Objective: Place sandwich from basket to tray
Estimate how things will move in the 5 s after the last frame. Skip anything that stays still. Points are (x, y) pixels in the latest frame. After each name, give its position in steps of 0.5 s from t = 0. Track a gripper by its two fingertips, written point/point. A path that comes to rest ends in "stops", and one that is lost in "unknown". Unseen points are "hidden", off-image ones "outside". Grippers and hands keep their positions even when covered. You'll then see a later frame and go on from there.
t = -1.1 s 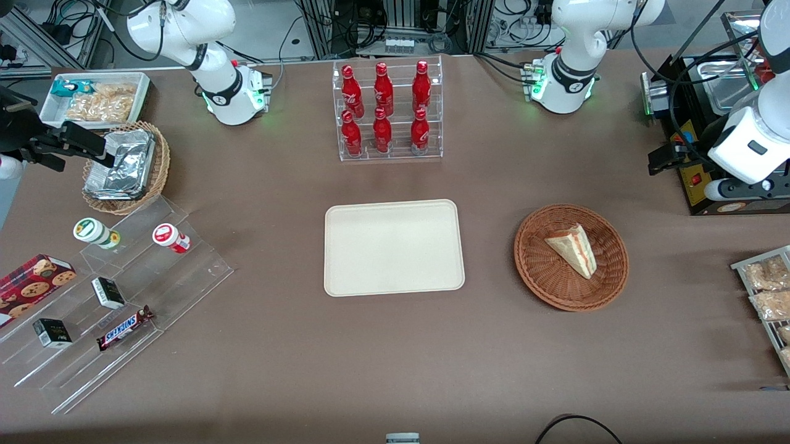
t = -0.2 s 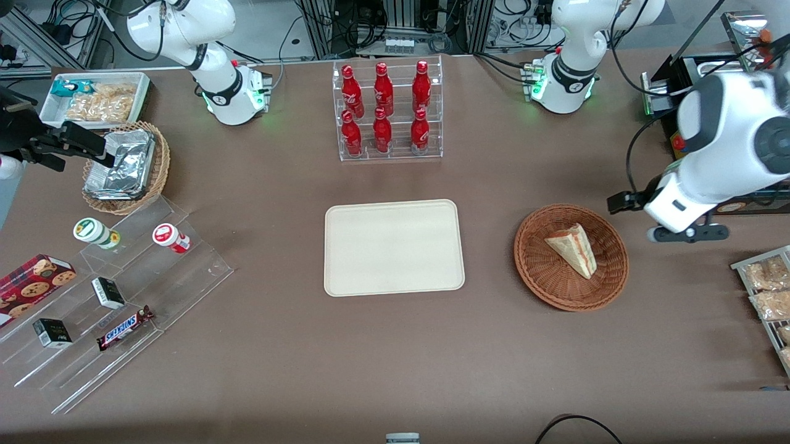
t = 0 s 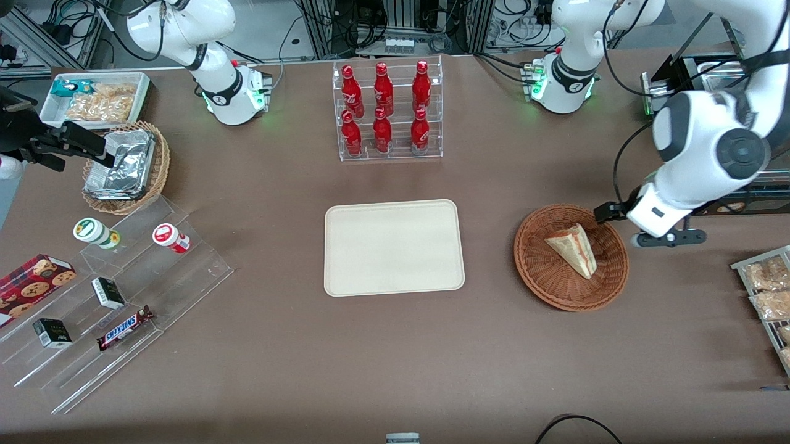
triangular sandwich: (573, 249) (573, 249) (573, 249) (569, 249) (555, 246) (541, 243) (490, 249) (436, 255) (410, 256) (404, 252) (397, 249)
gripper: (599, 221)/(637, 218) (570, 240)/(597, 222) (567, 249)/(588, 225) (564, 252)/(579, 230) (573, 245)/(577, 240) (545, 234)/(549, 231) (478, 239)/(483, 237) (423, 241)/(428, 239) (395, 236)/(400, 234) (388, 239)/(402, 234) (380, 231)/(413, 220)

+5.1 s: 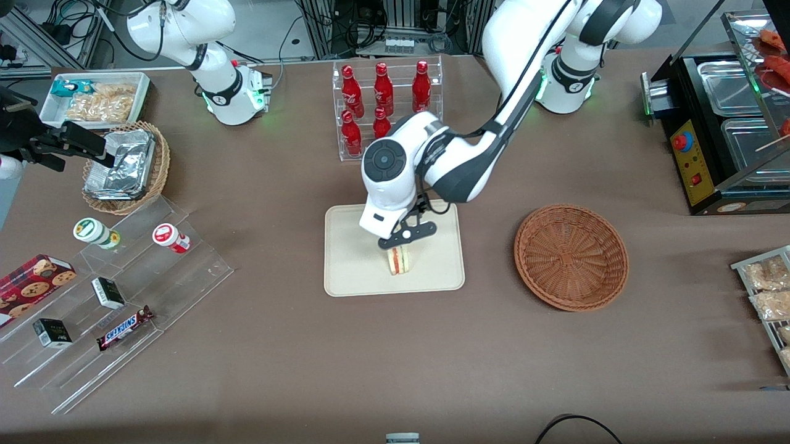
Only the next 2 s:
gripper: (386, 227)/(419, 215) (456, 237)/(489, 218) (529, 230)/(567, 214) (584, 187)/(627, 177) (643, 157)/(690, 154)

